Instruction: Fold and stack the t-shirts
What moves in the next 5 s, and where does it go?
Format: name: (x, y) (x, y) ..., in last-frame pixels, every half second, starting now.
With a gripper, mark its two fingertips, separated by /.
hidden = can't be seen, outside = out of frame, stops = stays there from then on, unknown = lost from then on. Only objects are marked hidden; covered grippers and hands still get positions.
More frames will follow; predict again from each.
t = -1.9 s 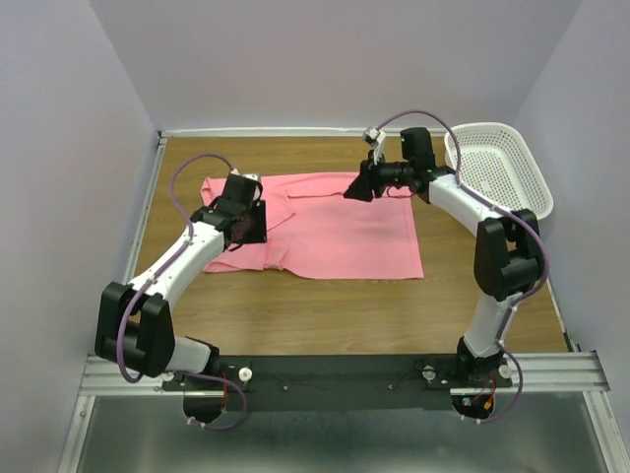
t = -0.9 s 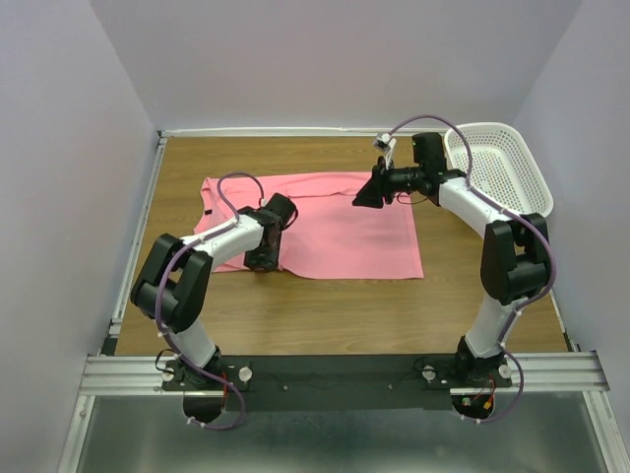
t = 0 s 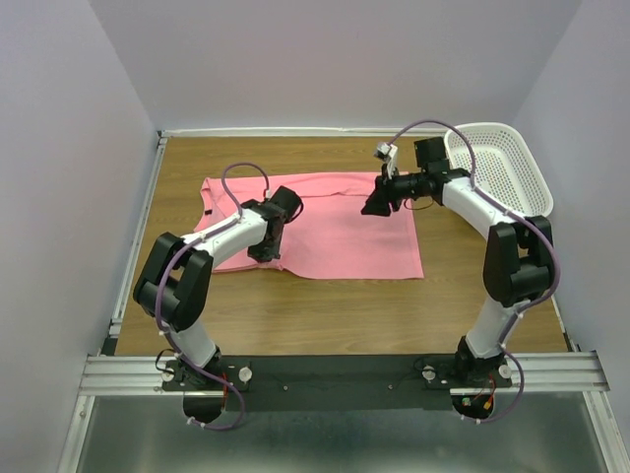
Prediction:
pink t-shirt: (314, 225) (314, 225) (314, 225) (314, 224) (312, 221) (309, 216) (308, 213) stops
robot's left gripper: (260, 260)/(260, 260) (263, 254)/(263, 254) (264, 250)/(264, 250) (245, 243)/(245, 243) (230, 237)/(230, 237) (219, 228)/(219, 228) (218, 206)/(218, 206) (220, 195)/(220, 195) (221, 190)/(221, 190) (222, 188)/(222, 188) (223, 184)/(223, 184)
robot's right gripper: (362, 211)/(366, 203) (412, 280)/(414, 265) (416, 282)/(417, 273) (417, 269)/(417, 269) (420, 254)/(420, 254) (421, 242)/(421, 242) (417, 232)/(417, 232) (414, 226)/(414, 226) (412, 222)/(412, 222) (410, 215)/(410, 215) (408, 211)/(408, 211)

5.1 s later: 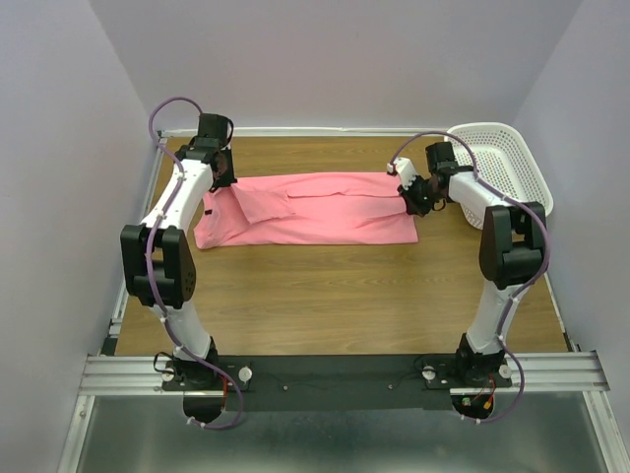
robot's left gripper: (223, 185)/(223, 185) (222, 184)/(222, 184) (221, 186)/(221, 186) (222, 179)/(222, 179) (226, 178)/(226, 178) (240, 174)/(240, 174) (245, 173)/(245, 173) (222, 158)/(239, 157) (170, 178)/(206, 171) (162, 191)/(198, 182) (159, 191)/(195, 181)
robot's right gripper: (408, 212)/(408, 212) (410, 210)/(410, 210) (411, 213)/(411, 213) (408, 213)/(416, 205) (408, 207)/(417, 198) (407, 208)/(416, 199) (406, 209)/(415, 200) (373, 218)/(379, 205) (269, 230)/(272, 215) (258, 223)/(263, 209) (256, 218)/(260, 208)

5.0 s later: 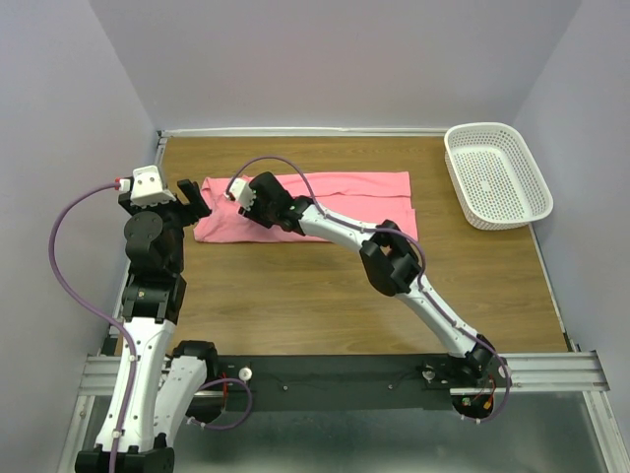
pink t-shirt: (307, 208) (307, 208) (307, 208) (307, 208) (307, 208) (307, 208) (307, 208) (305, 208) (306, 211) (312, 220) (313, 223)
robot's left gripper: (159, 191)/(195, 181) (159, 191)/(195, 181) (159, 191)/(196, 181) (213, 244)/(236, 224) (206, 254)/(217, 229) (197, 237)/(200, 230) (194, 228)/(194, 228) (190, 221)/(190, 221) (190, 215)/(190, 215) (195, 207)/(195, 207) (182, 194)/(193, 178)
robot's right gripper: (256, 218)/(260, 208) (261, 202)/(261, 202) (293, 184)/(301, 174) (313, 236)/(314, 205) (332, 267)/(328, 237) (345, 262)/(343, 231) (385, 262)/(388, 232) (401, 254)/(404, 232) (405, 252)/(405, 252) (415, 270)/(415, 269) (404, 267)/(404, 247)

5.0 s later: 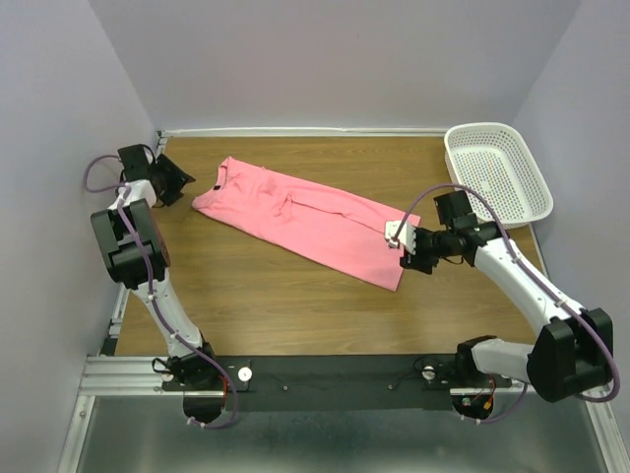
pink t-shirt: (313, 223) (313, 223) (313, 223) (313, 223) (330, 227) (345, 236) (345, 236) (345, 236) (345, 236) (348, 233) (363, 221)
robot's left gripper: (182, 194)/(193, 178) (179, 171)/(195, 158) (231, 216)/(246, 207) (256, 246)/(268, 237) (252, 218)/(265, 209) (263, 168)/(273, 162) (205, 163)/(239, 161) (197, 197)/(233, 199) (199, 200)/(235, 202) (210, 201)/(244, 202) (269, 238)/(288, 226)
robot's right gripper: (404, 267)/(404, 247) (379, 211)/(389, 200) (391, 209)/(402, 201) (404, 214)/(409, 211) (424, 233)/(424, 233) (439, 246)/(451, 236) (345, 183)/(355, 176) (306, 177)/(322, 175) (311, 179)/(315, 179) (321, 172)/(321, 172) (356, 165)/(374, 166)

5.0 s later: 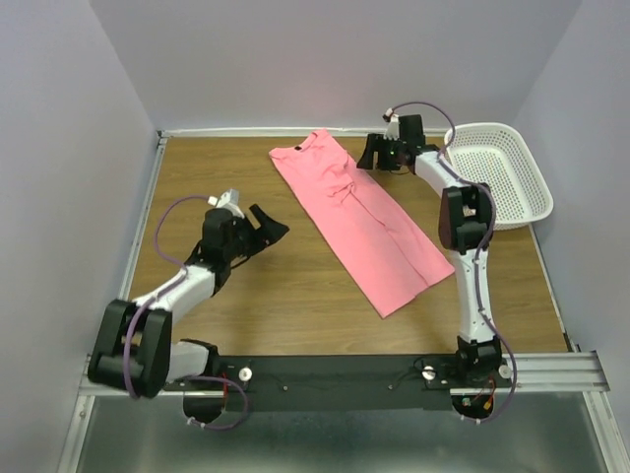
pink t-shirt: (363, 221) (363, 221) (363, 221) (363, 221) (363, 221) (359, 221) (336, 220) (322, 220) stops
robot's left gripper: (269, 238)/(288, 226) (297, 211)/(311, 200) (295, 200)/(299, 197) (282, 199)/(283, 198) (292, 195)/(299, 191) (296, 194)/(296, 194) (259, 198)/(259, 198) (218, 179)/(232, 170) (169, 189)/(207, 186) (176, 202)/(214, 202) (189, 200)/(226, 206)
robot's right gripper: (356, 165)/(374, 166) (377, 190)/(395, 181) (385, 197)/(402, 185) (389, 199)/(407, 188) (390, 200)/(408, 189) (392, 200)/(409, 189) (391, 201)/(408, 189) (378, 237)/(389, 211) (328, 308)/(331, 279) (328, 290)/(329, 284) (303, 319)/(303, 308)

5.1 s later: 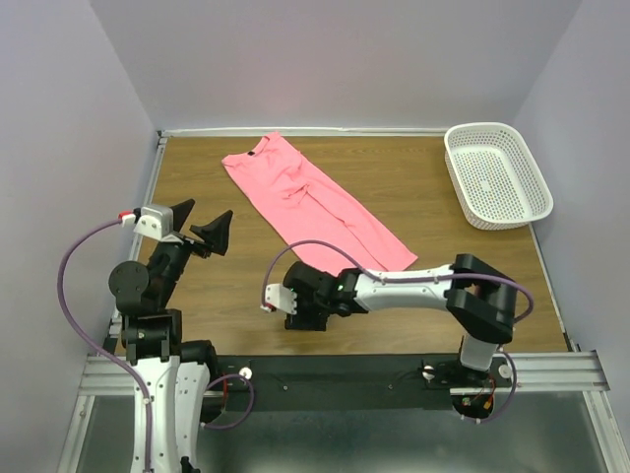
pink t-shirt: (322, 220) (322, 220) (322, 220) (322, 220) (322, 220) (318, 223) (314, 225) (311, 222) (303, 209) (296, 199) (295, 198)
robot's left gripper: (195, 199)/(231, 207) (317, 246)/(340, 264) (354, 302)/(369, 320) (357, 295)/(366, 305) (359, 299)/(359, 299) (352, 308)/(352, 308) (349, 314)/(349, 314) (344, 306)/(344, 306) (320, 246)/(320, 246) (289, 202)/(289, 202) (285, 204)/(285, 204)
robot's right gripper: (307, 324)/(307, 299) (413, 253)/(418, 222) (438, 287)/(432, 257) (436, 290)/(429, 260) (426, 294)/(415, 264) (405, 278)/(395, 259) (397, 277)/(393, 270) (394, 275)/(393, 274) (367, 220)/(367, 220) (329, 180)/(329, 180) (325, 177)/(325, 177)

